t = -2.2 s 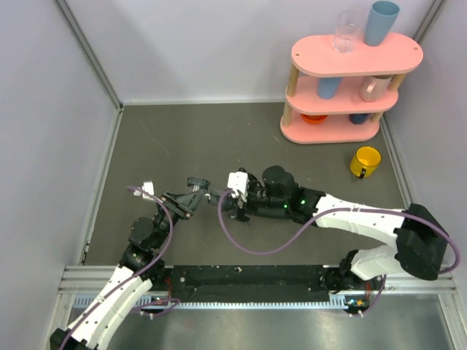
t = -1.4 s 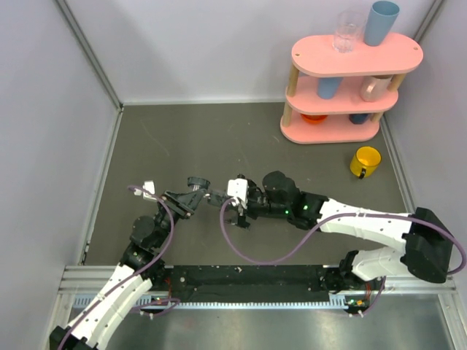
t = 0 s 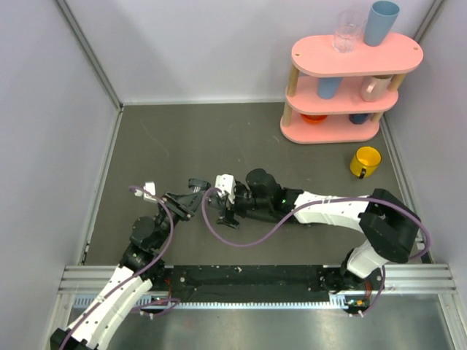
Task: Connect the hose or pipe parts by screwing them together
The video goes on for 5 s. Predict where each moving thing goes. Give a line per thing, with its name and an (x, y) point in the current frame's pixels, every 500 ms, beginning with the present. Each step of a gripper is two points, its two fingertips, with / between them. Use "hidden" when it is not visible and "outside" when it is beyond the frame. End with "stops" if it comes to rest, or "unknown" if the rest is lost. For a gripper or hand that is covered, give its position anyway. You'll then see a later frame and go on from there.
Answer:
grey corrugated hose: (277, 215) (276, 214) (276, 212) (275, 211) (275, 214) (277, 219) (282, 221) (291, 212) (295, 213) (291, 210) (289, 210)
clear elbow fitting with grey nut: (201, 190) (200, 190) (200, 190) (199, 190) (199, 192) (202, 192) (208, 190) (220, 181) (222, 187) (218, 190) (215, 195)
robot's left gripper: (202, 193)/(205, 191) (201, 192)/(204, 190) (202, 192)/(205, 190) (201, 194)/(205, 191) (200, 195)/(204, 192) (203, 195)/(207, 193) (208, 189)/(211, 190) (201, 185)/(209, 182) (199, 180)/(211, 178) (201, 184)/(212, 183) (205, 188)/(209, 188)
robot's right gripper: (216, 221)/(220, 197) (227, 212)/(234, 185) (226, 221)/(231, 195) (222, 221)/(227, 196) (218, 220)/(224, 196) (217, 219)/(221, 200) (222, 215)/(226, 195) (237, 203)/(243, 182) (240, 201)/(243, 182) (238, 202)/(241, 183) (235, 203)/(236, 186)

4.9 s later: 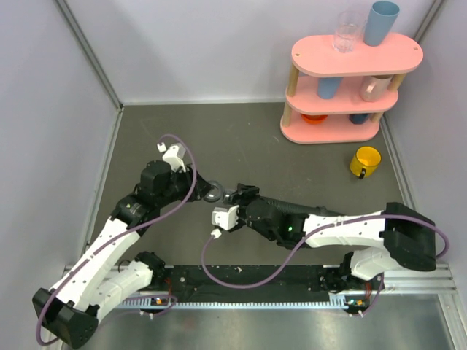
grey corrugated hose: (289, 209) (290, 215) (301, 220) (296, 210) (294, 210) (293, 207) (294, 210) (295, 211) (291, 209) (287, 205) (287, 204)
clear elbow fitting with grey nut: (215, 192) (213, 201) (217, 200) (222, 181) (218, 193) (217, 202) (220, 208) (221, 212) (217, 210) stops
robot's left gripper: (205, 187)/(212, 186) (207, 194)/(208, 194) (210, 189)/(216, 194) (198, 182)/(212, 183) (200, 186)/(216, 181) (218, 195)/(223, 195) (224, 196)/(229, 201) (228, 202)/(233, 209) (224, 202)/(228, 212) (218, 198)/(224, 206) (217, 199)/(223, 204)
robot's right gripper: (236, 203)/(237, 185) (234, 213)/(235, 194) (237, 218)/(238, 199) (239, 197)/(244, 176) (237, 198)/(241, 179) (240, 204)/(243, 185) (244, 218)/(245, 197) (241, 221)/(242, 201) (238, 223)/(238, 202) (244, 218)/(247, 189) (245, 221)/(248, 195)

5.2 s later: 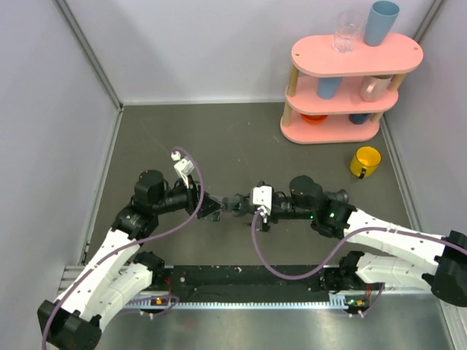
grey corrugated hose: (287, 204) (286, 205) (286, 205) (286, 203) (286, 203) (287, 205) (288, 208) (291, 212) (289, 206) (282, 194) (284, 199)
robot's left gripper: (217, 200)/(223, 205) (218, 203)/(224, 207) (218, 202)/(223, 206) (218, 199)/(223, 204) (218, 199)/(224, 203) (218, 204)/(223, 207) (219, 204)/(224, 208) (221, 204)/(224, 214) (221, 197)/(226, 203) (216, 195)/(222, 193) (218, 201)/(223, 196)
robot's right gripper: (243, 223)/(244, 198) (238, 224)/(239, 199) (233, 227)/(233, 202) (243, 215)/(247, 187) (244, 222)/(246, 197) (237, 222)/(238, 200) (236, 224)/(237, 203) (237, 227)/(236, 210) (245, 215)/(252, 187) (239, 215)/(248, 186) (238, 207)/(242, 191)

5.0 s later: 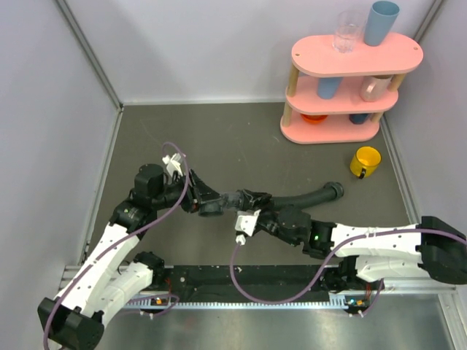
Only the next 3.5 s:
grey corrugated hose: (285, 198) (283, 200) (282, 196) (269, 179) (265, 175) stops
clear elbow fitting with grey nut: (214, 204) (211, 207) (212, 202) (204, 189) (200, 191) (199, 200) stops
robot's left gripper: (218, 201)/(223, 196) (216, 198)/(221, 203) (220, 196)/(225, 201) (203, 182)/(210, 182) (202, 187)/(209, 182) (181, 201)/(198, 189) (178, 179)/(196, 177) (176, 189)/(194, 192)
robot's right gripper: (238, 207)/(242, 192) (236, 212)/(238, 193) (238, 218)/(242, 195) (249, 212)/(262, 183) (260, 199)/(281, 179) (267, 191)/(292, 177) (282, 187)/(309, 182) (296, 186)/(321, 183)

